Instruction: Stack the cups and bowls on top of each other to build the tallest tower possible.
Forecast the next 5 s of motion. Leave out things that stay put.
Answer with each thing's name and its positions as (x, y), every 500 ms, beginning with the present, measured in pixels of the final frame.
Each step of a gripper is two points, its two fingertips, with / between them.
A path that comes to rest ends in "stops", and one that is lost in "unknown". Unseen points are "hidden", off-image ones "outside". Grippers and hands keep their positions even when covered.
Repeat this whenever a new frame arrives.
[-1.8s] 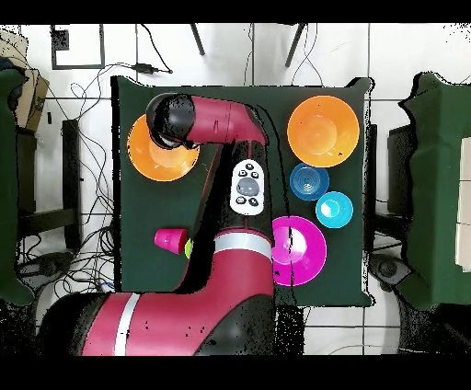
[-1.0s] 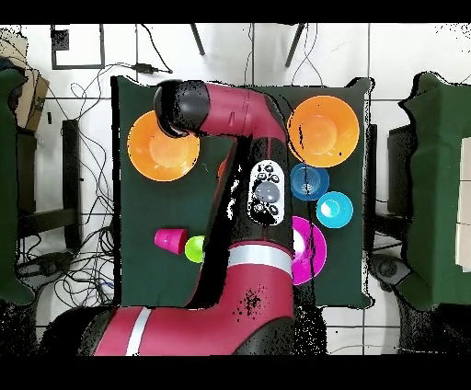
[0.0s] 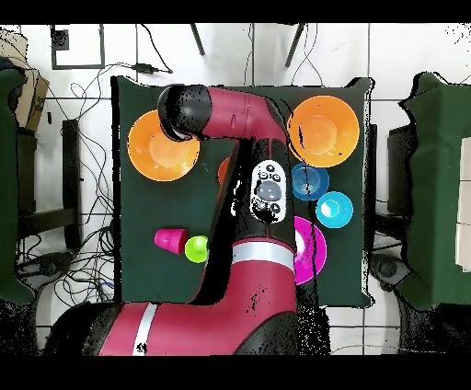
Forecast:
gripper: (202, 114)/(212, 127) (213, 123)/(223, 135) (212, 129)/(221, 141) (203, 128)/(213, 139) (198, 121)/(209, 133) (198, 116)/(209, 128) (200, 123)/(211, 135) (202, 136)/(213, 147) (194, 141)/(207, 150) (185, 148)/(198, 155) (185, 153)/(197, 159)

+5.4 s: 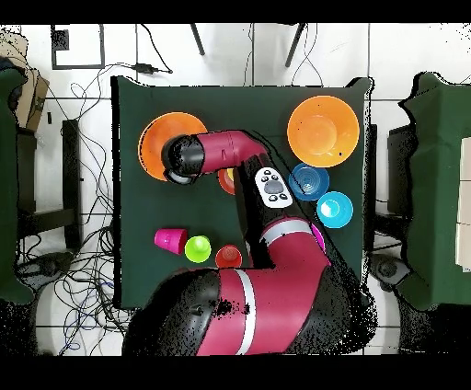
large orange bowl: (174, 147) (175, 150) (172, 146) (166, 136) (163, 132) (164, 132) (166, 134) (170, 141) (170, 144) (164, 141) (164, 141)
gripper: (184, 160)/(196, 166) (182, 163)/(195, 168) (180, 162)/(192, 167) (172, 155)/(185, 160) (172, 147)/(185, 152) (179, 148)/(193, 153) (190, 156)/(203, 161) (199, 160)/(212, 166) (200, 160)/(212, 167) (194, 151)/(206, 159) (192, 139)/(204, 149)

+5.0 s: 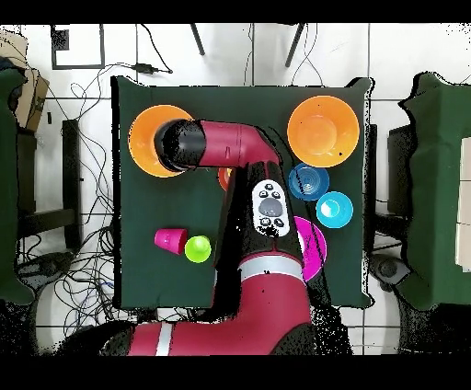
gripper: (192, 139)/(204, 149) (187, 132)/(199, 141) (189, 139)/(200, 148) (195, 141)/(207, 150) (196, 141)/(207, 150) (198, 140)/(209, 150) (203, 140)/(214, 149) (205, 138)/(216, 148) (200, 141)/(210, 151) (189, 145)/(199, 155) (183, 145)/(193, 155)

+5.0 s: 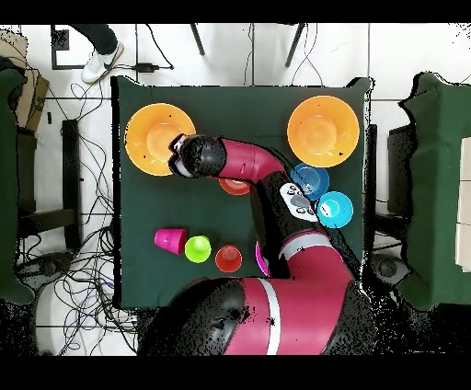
large orange bowl: (160, 139) (160, 139) (159, 139) (155, 138) (153, 136) (158, 130) (183, 107) (193, 96) (192, 92) (198, 92) (213, 93)
gripper: (184, 145)/(194, 155) (179, 151)/(189, 160) (181, 159)/(190, 166) (181, 155)/(181, 155) (174, 154)/(174, 154) (182, 150)/(182, 150) (203, 134)/(203, 134) (215, 126)/(215, 126) (212, 123)/(212, 123) (215, 123)/(215, 123) (227, 127)/(227, 127)

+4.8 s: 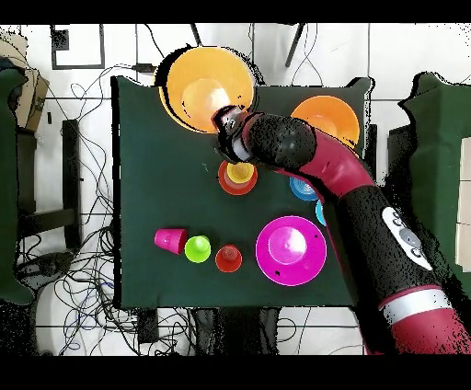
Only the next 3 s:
large orange bowl: (207, 91) (219, 95) (219, 106) (199, 129) (199, 134) (207, 135) (209, 135)
gripper: (218, 123)/(218, 123) (230, 130)/(230, 130) (238, 134)/(238, 134) (231, 149)/(231, 149) (230, 154)/(230, 154) (238, 159)/(238, 159) (239, 158)/(239, 158)

